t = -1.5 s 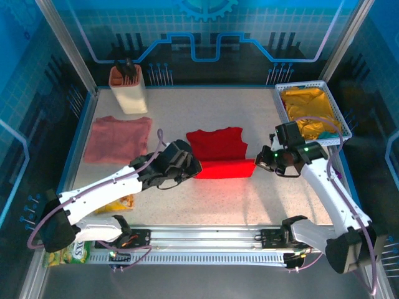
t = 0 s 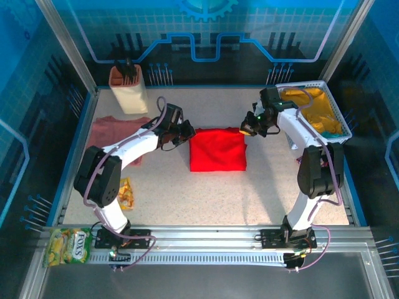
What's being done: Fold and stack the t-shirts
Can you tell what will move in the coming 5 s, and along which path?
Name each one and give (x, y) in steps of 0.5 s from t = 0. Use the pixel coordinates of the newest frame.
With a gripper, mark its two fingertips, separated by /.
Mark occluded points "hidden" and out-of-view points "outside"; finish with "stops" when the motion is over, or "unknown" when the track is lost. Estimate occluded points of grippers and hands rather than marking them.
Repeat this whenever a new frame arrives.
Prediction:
red t-shirt: (218, 149) (217, 148) (216, 146) (216, 145) (216, 145) (216, 145) (216, 145) (215, 145) (214, 145) (215, 145) (201, 144)
robot's left gripper: (193, 134)/(193, 134) (195, 126)/(197, 125) (187, 119)/(196, 114) (201, 134)/(209, 128) (188, 136)/(195, 130) (181, 139)/(192, 135) (189, 144)/(201, 141) (186, 144)/(199, 141) (183, 144)/(197, 141) (191, 145)/(199, 142) (196, 143)/(197, 143)
robot's right gripper: (241, 131)/(241, 131) (239, 128)/(239, 128) (234, 118)/(246, 127) (222, 129)/(234, 140) (220, 140)/(230, 151) (223, 131)/(234, 139) (229, 137)/(240, 146) (230, 137)/(240, 146) (230, 138)/(240, 147) stops

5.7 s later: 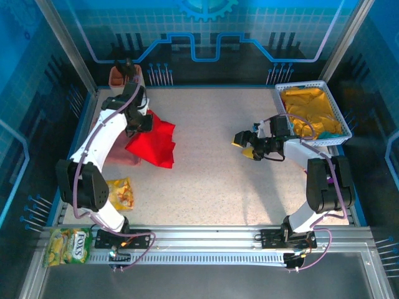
red t-shirt: (152, 140) (135, 132) (128, 131) (124, 132) (122, 134) (121, 137) (120, 138) stops
robot's left gripper: (146, 129)/(147, 129) (131, 119)/(132, 120) (123, 120)/(125, 120) (109, 116)/(110, 116) (110, 122)/(112, 122) (106, 125)/(107, 125) (85, 129)/(109, 126) (110, 131)/(134, 127) (123, 143)/(144, 141) (129, 142)/(149, 141) (130, 141)/(150, 140)
robot's right gripper: (232, 143)/(242, 152) (232, 144)/(241, 154) (229, 146)/(239, 156) (223, 149)/(233, 159) (222, 151)/(232, 160) (220, 151)/(231, 160) (220, 151)/(231, 160) (235, 141)/(253, 144) (257, 152)/(279, 150) (262, 142)/(283, 141) (260, 141)/(281, 139)

